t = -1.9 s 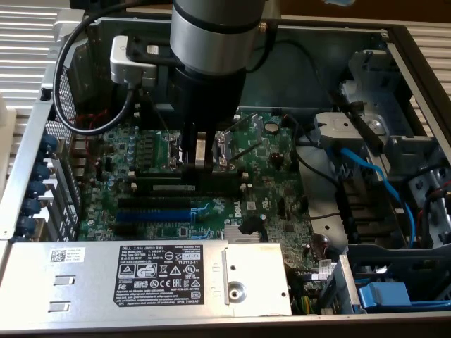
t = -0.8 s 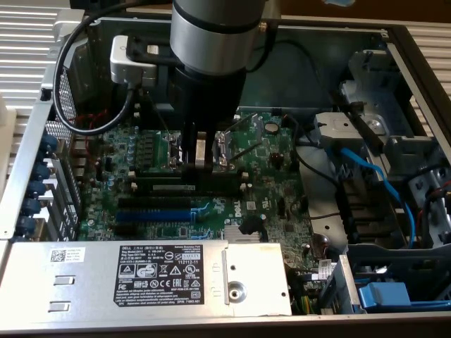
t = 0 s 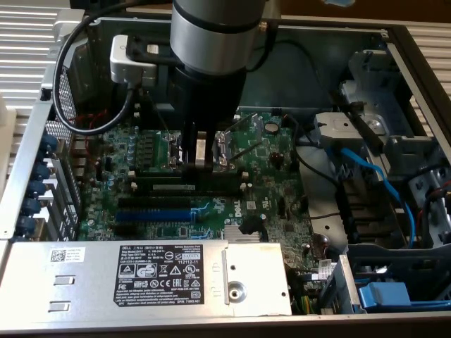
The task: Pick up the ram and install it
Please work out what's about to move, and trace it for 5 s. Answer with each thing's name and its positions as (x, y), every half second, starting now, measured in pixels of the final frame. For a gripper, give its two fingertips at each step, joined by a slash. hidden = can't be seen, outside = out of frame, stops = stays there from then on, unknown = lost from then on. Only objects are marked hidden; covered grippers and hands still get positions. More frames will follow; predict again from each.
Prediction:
gripper: (191, 176)/(191, 176) (191, 174)/(191, 175) (191, 172)/(191, 172) (191, 168)/(191, 168) (191, 164)/(191, 164) (191, 163)/(191, 163) (191, 162)/(191, 162) (191, 161)/(191, 161) (191, 161)/(191, 161) (192, 161)/(192, 161) (195, 160)/(195, 161)

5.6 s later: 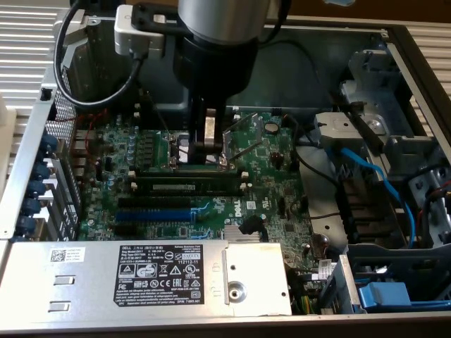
gripper: (197, 160)/(197, 160) (201, 160)/(201, 161) (205, 161)/(205, 161) (208, 161)/(208, 161) (212, 161)/(212, 161) (214, 160)/(214, 160) (218, 160)/(218, 161) (221, 159)/(221, 160) (224, 158)/(224, 158) (227, 156)/(227, 156) (230, 154)/(230, 154)

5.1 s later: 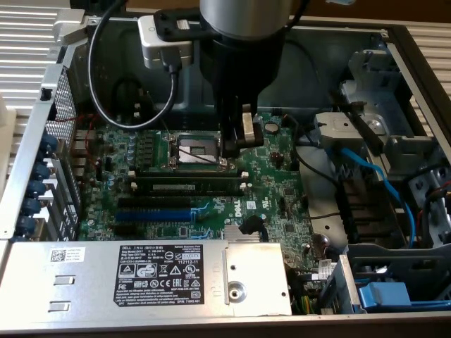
gripper: (231, 154)/(231, 154) (234, 152)/(234, 152) (237, 149)/(237, 150) (241, 146)/(241, 147) (247, 141)/(247, 141) (254, 139)/(254, 140) (259, 139)/(259, 139) (259, 139)/(259, 139) (259, 139)/(259, 139) (261, 139)/(261, 139) (269, 139)/(269, 139)

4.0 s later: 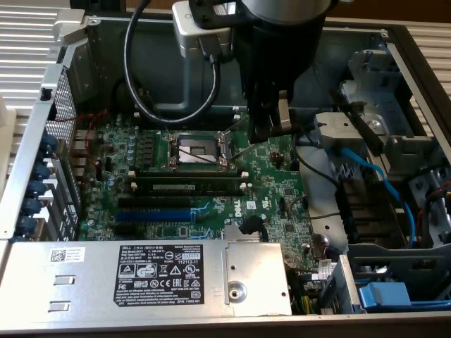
gripper: (259, 139)/(259, 139) (261, 139)/(261, 139) (269, 139)/(269, 139) (276, 139)/(276, 139) (276, 139)/(276, 139) (276, 139)/(276, 139) (275, 139)/(275, 139) (268, 137)/(268, 138) (255, 137)/(256, 137) (243, 135)/(243, 136) (228, 133)/(229, 133)

